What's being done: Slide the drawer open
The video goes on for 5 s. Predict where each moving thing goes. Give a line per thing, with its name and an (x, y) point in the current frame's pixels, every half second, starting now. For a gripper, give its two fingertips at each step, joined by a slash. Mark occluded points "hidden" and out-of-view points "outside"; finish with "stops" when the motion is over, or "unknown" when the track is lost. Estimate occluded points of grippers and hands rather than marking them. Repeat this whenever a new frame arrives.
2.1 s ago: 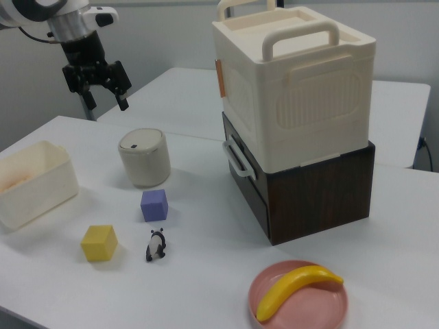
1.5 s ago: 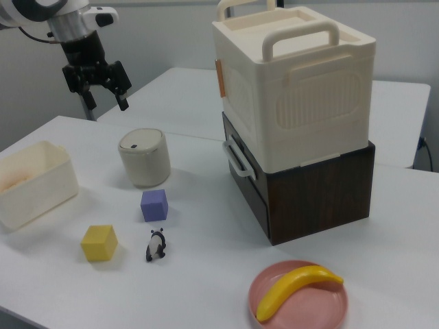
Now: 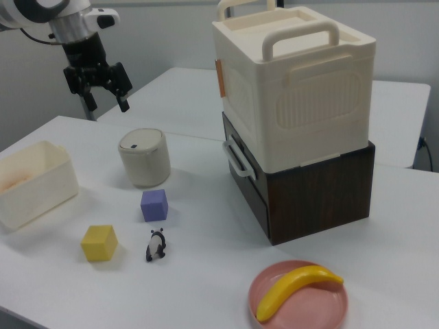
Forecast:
gripper: (125, 110)/(96, 110) (129, 116)/(100, 116) (153, 126)/(124, 126) (178, 130)/(150, 135) (193, 137)/(167, 148) (191, 145)/(169, 151) (195, 140)/(172, 150) (212, 138)/(190, 156) (224, 148)/(205, 170) (231, 153)/(212, 175) (238, 150)/(222, 172)

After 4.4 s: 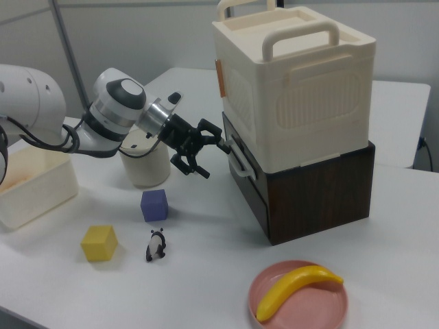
gripper: (229, 152)/(210, 175) (237, 150)/(220, 173) (240, 151)/(228, 169) (243, 147)/(231, 166) (240, 152)/(229, 172) (233, 153)/(223, 171) (234, 155)/(225, 170) (239, 156)/(232, 170) (238, 162)/(236, 167) stops

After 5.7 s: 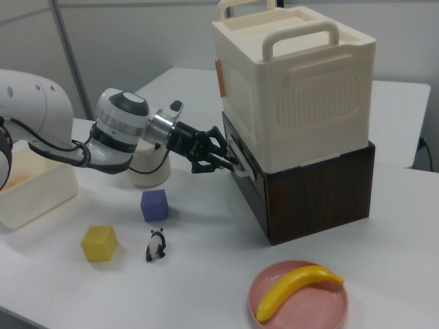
wooden drawer with white handle: (284, 155) (283, 155) (281, 154) (278, 154) (275, 154) (270, 155) (260, 156) (250, 157) (245, 157) (240, 157) (235, 157)
dark wooden cabinet: (299, 173) (299, 173) (297, 173) (296, 173) (295, 173) (294, 173) (291, 172) (289, 172) (288, 172) stops
cream plastic box with handles: (294, 86) (294, 86) (292, 86) (292, 86) (291, 86) (290, 86) (287, 86) (285, 86) (283, 86) stops
gripper: (238, 162)/(235, 167) (237, 162)/(235, 167) (234, 161)/(231, 166) (232, 161)/(229, 166) (228, 161)/(225, 165) (222, 161)/(220, 166) (209, 162)/(207, 167) (198, 163)/(195, 168) (195, 162)/(193, 167) (183, 161)/(180, 165) (177, 155)/(171, 165)

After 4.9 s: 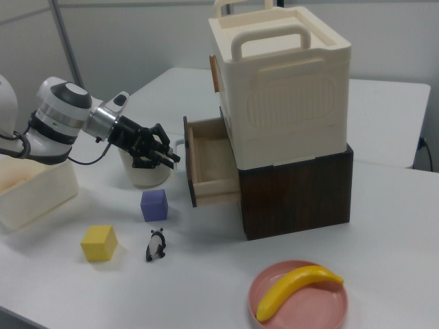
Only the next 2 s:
gripper: (179, 160)/(175, 165) (175, 141)/(160, 167) (162, 139)/(144, 161) (111, 152)/(90, 167) (105, 150)/(85, 152)

